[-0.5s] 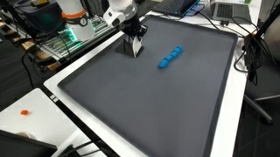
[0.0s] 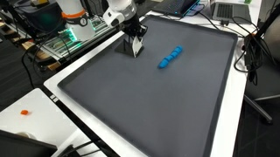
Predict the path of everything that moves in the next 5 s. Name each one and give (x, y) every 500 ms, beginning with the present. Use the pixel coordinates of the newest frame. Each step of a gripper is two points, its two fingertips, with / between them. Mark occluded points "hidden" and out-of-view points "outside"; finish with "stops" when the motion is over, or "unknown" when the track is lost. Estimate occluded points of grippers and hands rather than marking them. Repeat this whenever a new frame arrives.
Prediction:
gripper: (139, 40)/(140, 40) (139, 40)/(140, 40) (135, 41)/(141, 42) (131, 39)/(145, 40) (131, 38)/(146, 38) (131, 36)/(146, 37) (130, 35)/(145, 35) (128, 32)/(145, 32) (127, 23)/(147, 20) (137, 12)/(156, 6) (143, 8)/(159, 0)

